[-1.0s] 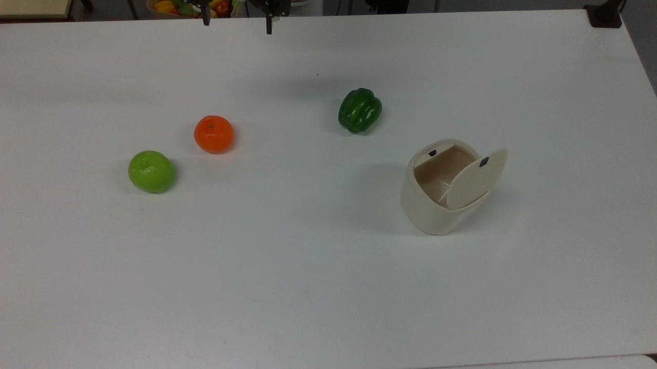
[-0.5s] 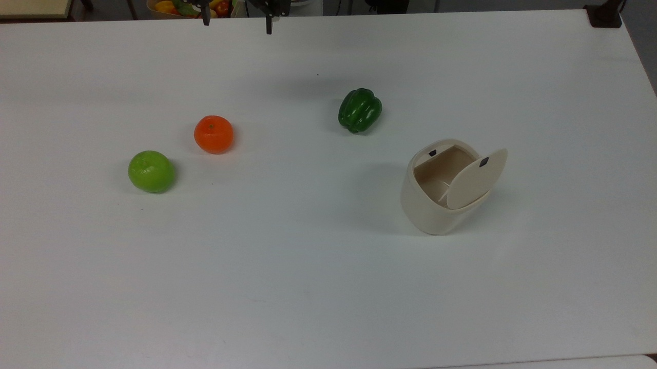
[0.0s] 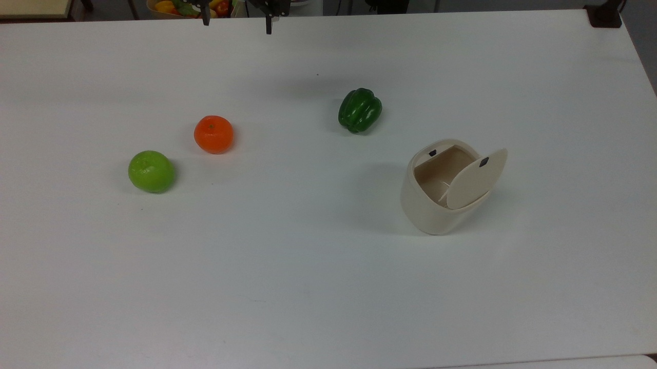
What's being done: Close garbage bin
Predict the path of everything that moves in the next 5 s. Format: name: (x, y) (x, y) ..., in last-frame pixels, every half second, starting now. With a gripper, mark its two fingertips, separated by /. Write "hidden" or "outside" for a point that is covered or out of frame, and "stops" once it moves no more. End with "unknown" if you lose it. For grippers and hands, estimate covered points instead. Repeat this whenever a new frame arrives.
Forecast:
gripper: (212, 22)/(268, 31) (212, 22)/(268, 31) (221, 28)/(259, 33) (240, 33)/(241, 33) (242, 39)/(242, 39) (270, 78)/(271, 78) (338, 116)/(339, 116) (409, 135)/(409, 135) (469, 142)/(469, 142) (503, 164)/(503, 164) (505, 168)/(505, 168)

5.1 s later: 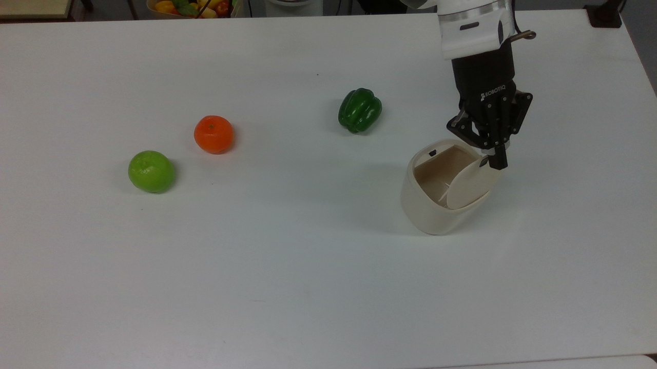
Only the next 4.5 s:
cream garbage bin lid: (476, 179) (469, 175) (458, 171) (453, 172) stops
gripper: (500, 169)/(500, 169) (483, 168)/(483, 168) (457, 160)/(458, 160) (445, 157)/(445, 157) (440, 160)/(441, 160) (440, 161)/(440, 161) (441, 158)/(442, 158) (393, 118)/(393, 118) (285, 58)/(285, 58) (249, 46)/(255, 47)

